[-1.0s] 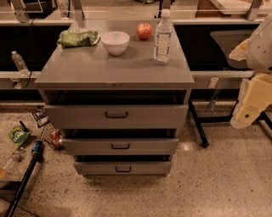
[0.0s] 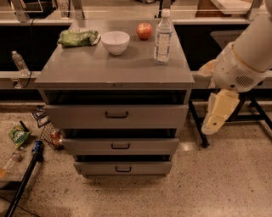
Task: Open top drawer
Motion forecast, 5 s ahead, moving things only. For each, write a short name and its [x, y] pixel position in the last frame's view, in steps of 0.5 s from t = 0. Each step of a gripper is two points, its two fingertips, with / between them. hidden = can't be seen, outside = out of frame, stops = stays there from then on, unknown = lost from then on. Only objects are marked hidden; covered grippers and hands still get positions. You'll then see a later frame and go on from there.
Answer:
gray drawer with black handle: [116, 111] [116, 111] [116, 111] [116, 111] [116, 111] [116, 111] [116, 111] [116, 111] [116, 111] [116, 115] [115, 121]
robot gripper with yellow fingers: [199, 72]/[205, 132] [171, 86]/[183, 141] [164, 88]/[177, 142] [162, 91]/[174, 142] [159, 93]/[170, 141] [156, 95]/[167, 139] [153, 97]/[164, 137] [153, 100]/[160, 133] [152, 103]/[156, 129] [152, 109]/[155, 127] [154, 120]/[156, 131]

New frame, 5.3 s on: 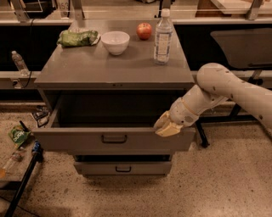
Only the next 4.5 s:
gray drawer with black handle: [114, 124] [113, 129] [113, 131] [113, 131] [113, 131] [113, 132] [112, 134] [112, 138] stops
robot gripper with yellow fingers: [155, 127]/[156, 133] [156, 134]/[158, 138] [158, 130]/[159, 133] [154, 127]/[156, 129] [150, 131]/[152, 133] [149, 135]/[151, 138] [150, 138]/[151, 141] [151, 140]/[153, 143] [157, 125]/[158, 128] [162, 110]/[162, 113]

